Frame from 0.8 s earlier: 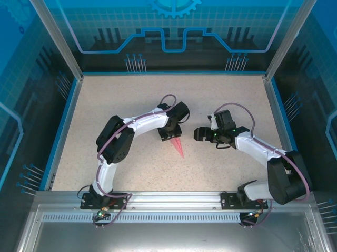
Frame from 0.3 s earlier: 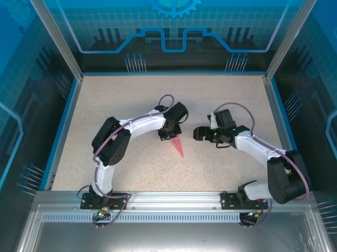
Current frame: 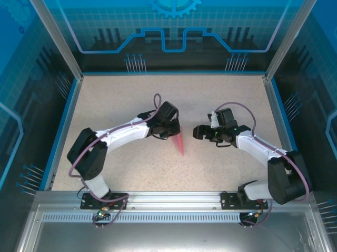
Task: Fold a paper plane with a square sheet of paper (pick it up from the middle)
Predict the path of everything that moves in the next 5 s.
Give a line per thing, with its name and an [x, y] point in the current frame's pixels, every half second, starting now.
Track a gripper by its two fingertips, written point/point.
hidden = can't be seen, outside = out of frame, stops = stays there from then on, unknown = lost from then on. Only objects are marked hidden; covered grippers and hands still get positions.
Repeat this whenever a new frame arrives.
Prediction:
pink paper plane: [177, 139] [177, 142] [176, 143] [177, 143] [177, 143] [177, 143] [177, 143] [177, 143] [182, 141] [182, 141] [181, 126]
robot's left gripper: [177, 131]/[177, 131] [176, 138]/[176, 138] [172, 142]/[172, 142] [172, 142]/[172, 142] [171, 142]/[171, 142] [171, 142]/[171, 142] [171, 142]/[171, 142] [171, 143]/[172, 142] [153, 137]/[166, 130] [140, 141]/[157, 134] [136, 142]/[152, 134]
robot's right gripper: [194, 134]/[207, 136] [186, 135]/[194, 136] [177, 141]/[183, 140] [176, 143]/[183, 143] [176, 145]/[185, 144] [175, 150]/[184, 149] [175, 150]/[182, 150] [178, 152]/[182, 152] [185, 148]/[187, 148] [185, 147]/[187, 147] [184, 138]/[185, 137]

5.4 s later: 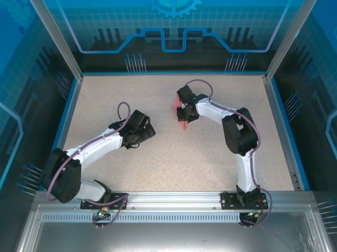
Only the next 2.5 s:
robot's left gripper: [133, 141]/[149, 132] [132, 143]/[148, 134] [125, 128]/[143, 120] [96, 119]/[114, 111] [93, 124]/[111, 119] [106, 119]/[123, 118]
robot's right gripper: [182, 118]/[183, 118] [181, 120]/[183, 120] [178, 106]/[191, 106] [221, 102]/[241, 105] [229, 116]/[248, 118] [219, 120]/[237, 117]

